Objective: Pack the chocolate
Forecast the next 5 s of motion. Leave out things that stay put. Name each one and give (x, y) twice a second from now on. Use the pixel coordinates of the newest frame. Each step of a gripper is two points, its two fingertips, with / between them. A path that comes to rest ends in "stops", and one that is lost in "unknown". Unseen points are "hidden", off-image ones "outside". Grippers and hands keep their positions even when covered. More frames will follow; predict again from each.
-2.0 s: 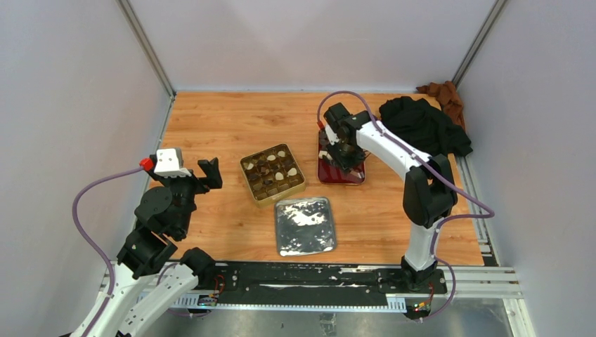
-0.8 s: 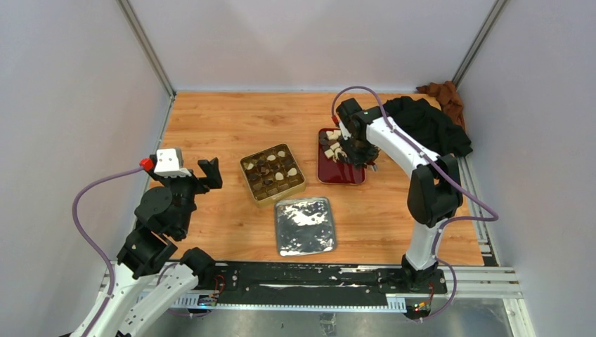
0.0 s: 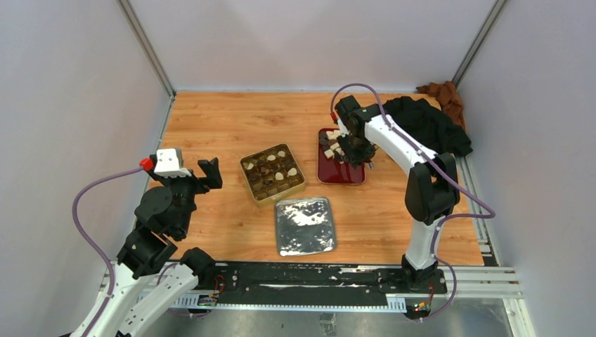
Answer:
metal tongs: (356, 157) (355, 157) (354, 157) (358, 159) (357, 159) (338, 161) (317, 166) (293, 178) (283, 183) stops
white chocolate piece: (340, 152) (340, 152) (340, 152) (343, 151) (341, 149) hidden hidden hidden (258, 182) stops
robot's right gripper: (356, 167)/(363, 164) (353, 165)/(361, 162) (356, 165)/(361, 162) (360, 167)/(364, 165) (357, 167)/(362, 165) (340, 166)/(345, 164) (317, 171)/(321, 167) (294, 185)/(298, 181) (284, 192)/(288, 188) stops

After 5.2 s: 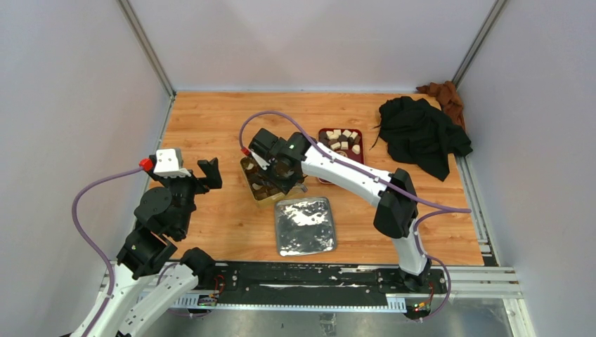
metal tongs: (282, 182) (306, 172) (331, 168) (343, 166) (345, 164) (344, 161) (344, 158) (346, 158) (342, 162) (330, 173) (321, 181)
robot's right gripper: (285, 192)/(289, 186) (305, 180)/(309, 175) (333, 177)/(338, 173) (346, 173)/(352, 170) (347, 174)/(354, 170) (343, 168)/(350, 164) (344, 166)/(349, 164) (347, 164)/(351, 162) (344, 168)/(348, 165) (331, 179)/(335, 176) (324, 188)/(328, 184)

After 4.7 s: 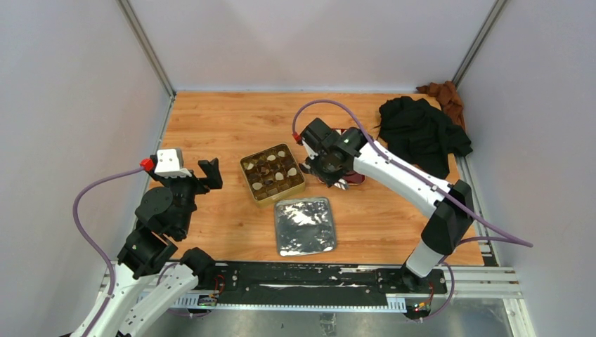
metal tongs: (325, 177) (319, 183) (317, 185) (318, 183) (333, 171) (348, 164) (356, 159) (357, 155) (356, 152) stops
robot's right gripper: (328, 183)/(332, 180) (322, 190)/(326, 187) (319, 192)/(325, 187) (320, 190)/(326, 185) (334, 179)/(340, 174) (355, 171)/(360, 167) (358, 170)/(364, 167) (359, 165)/(365, 162) (356, 161)/(363, 158) (353, 159)/(361, 155) (358, 158)/(364, 155)

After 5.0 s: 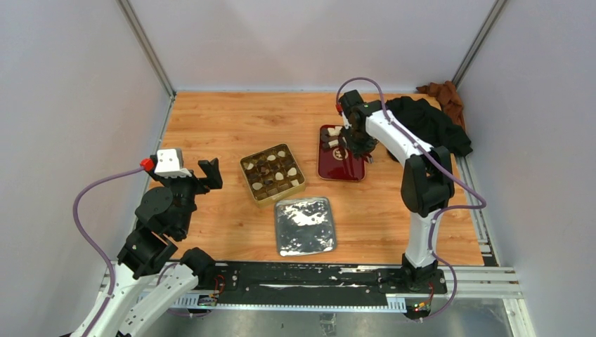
metal tongs: (359, 150) (362, 155) (365, 158) (356, 164) (337, 173) (321, 183) (312, 188) (309, 188) (309, 186) stops
white square chocolate: hidden hidden (350, 145) hidden hidden hidden hidden (285, 185) stops
robot's right gripper: (359, 158)/(365, 156) (363, 164)/(368, 162) (365, 166)/(370, 164) (357, 170)/(361, 168) (340, 181)/(344, 178) (323, 190)/(326, 186) (316, 196)/(319, 193) (315, 196)/(318, 192) (314, 195)/(318, 190) stops

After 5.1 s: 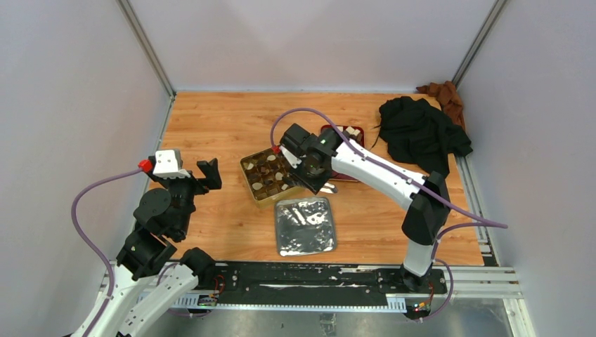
metal tongs: (310, 182) (329, 172) (348, 163) (366, 155) (367, 153) (369, 152) (365, 154) stops
robot's right gripper: (315, 192)/(319, 186) (338, 173)/(344, 169) (363, 169)/(369, 166) (367, 164)/(374, 161) (368, 161)/(375, 158) (368, 162)/(376, 159) (365, 165)/(372, 162) stops

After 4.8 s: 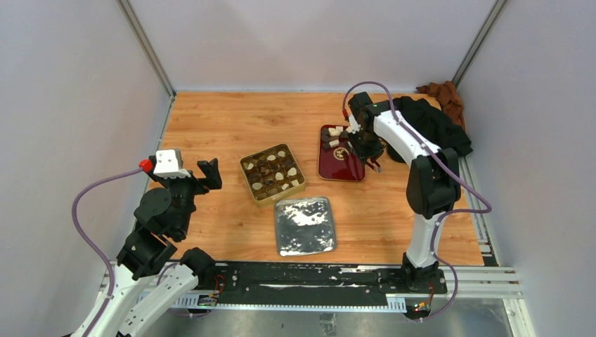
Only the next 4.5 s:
metal tongs: (366, 155) (362, 155) (364, 159) (366, 164) (364, 167) (362, 171) (360, 173) (359, 172) (359, 171) (351, 169)
robot's right gripper: (364, 165)/(372, 162) (362, 164)/(369, 161) (363, 165)/(368, 163) (366, 173)/(370, 171) (366, 179)/(370, 177) (362, 181)/(366, 179) (360, 185)/(366, 181) (358, 182)/(365, 178) (360, 180)/(364, 178) (350, 176)/(353, 173)

